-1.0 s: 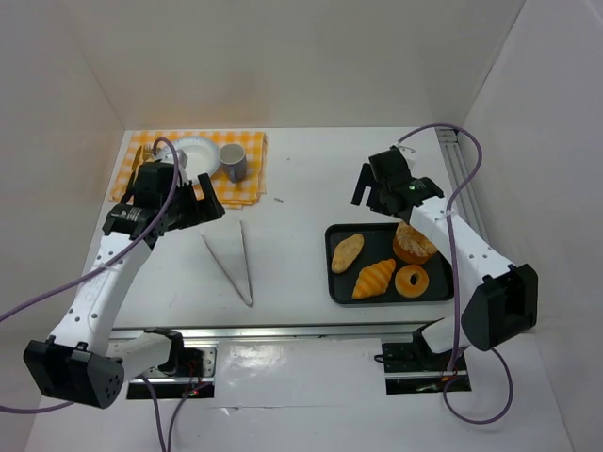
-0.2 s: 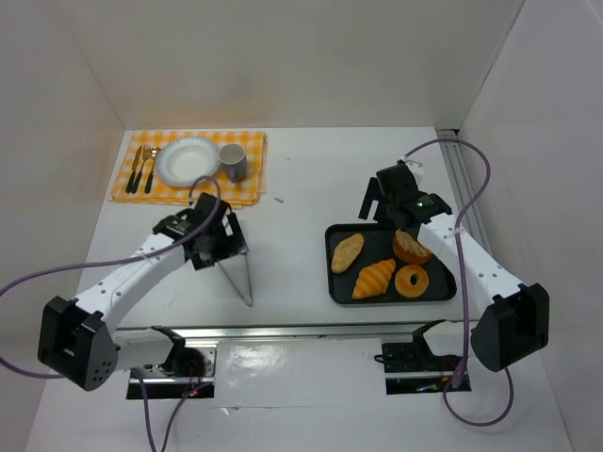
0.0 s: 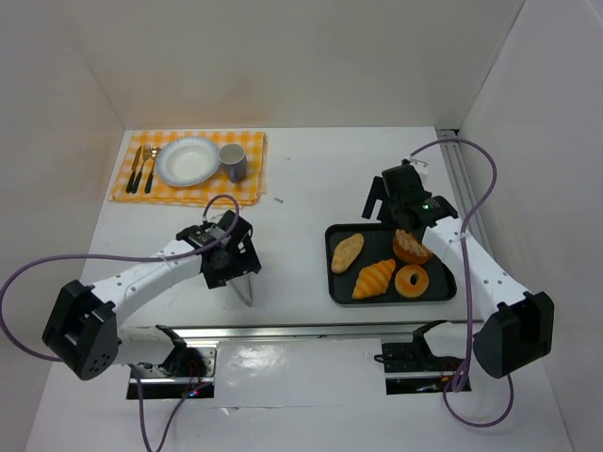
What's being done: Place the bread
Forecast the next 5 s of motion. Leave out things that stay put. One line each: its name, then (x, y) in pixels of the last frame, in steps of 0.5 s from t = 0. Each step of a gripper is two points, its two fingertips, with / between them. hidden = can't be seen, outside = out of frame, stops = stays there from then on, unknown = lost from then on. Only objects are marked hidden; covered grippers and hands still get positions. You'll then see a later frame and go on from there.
metal tongs: (236, 263) (236, 263) (238, 262) (264, 257) (318, 288) (352, 285) (371, 287) (374, 287) (374, 283) (352, 254) (280, 206)
ring-shaped bread (bagel): (412, 281) (412, 281) (412, 281) (412, 281) (412, 281) (412, 281) (412, 281) (416, 280) (416, 279) (402, 248) (323, 189)
robot's left gripper: (225, 283)/(254, 270) (227, 286)/(254, 272) (230, 262)/(244, 256) (260, 260)/(266, 261) (313, 286)/(323, 295) (343, 283)/(358, 294) (361, 285)/(377, 294) (370, 285)/(383, 293) (372, 286)/(380, 290) (355, 260)/(361, 264) (289, 216)/(296, 216)
robot's right gripper: (370, 212)/(403, 221) (378, 214)/(410, 224) (377, 216)/(410, 226) (375, 202)/(408, 212) (392, 164)/(428, 177) stops

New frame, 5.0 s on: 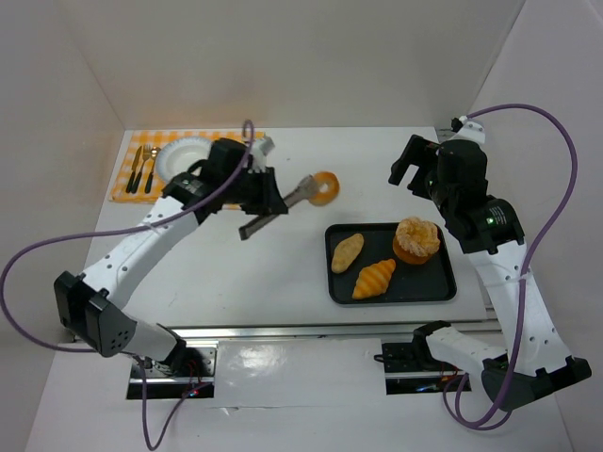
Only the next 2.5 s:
metal tongs: (280, 205) (172, 168) (176, 172) (183, 151) (265, 192) (288, 225)
ring-shaped bread (bagel): (322, 188) (180, 146) (185, 163) (184, 165) hidden (184, 166)
robot's left gripper: (281, 209)/(287, 210) (171, 169)/(176, 164) (174, 179)/(181, 172) (167, 157)/(178, 148) (264, 209)/(276, 209) (261, 217)/(285, 221)
robot's right gripper: (395, 165)/(431, 177) (394, 165)/(431, 177) (391, 163)/(428, 176) (391, 161)/(427, 174) (387, 162)/(423, 174) (377, 175)/(412, 185)

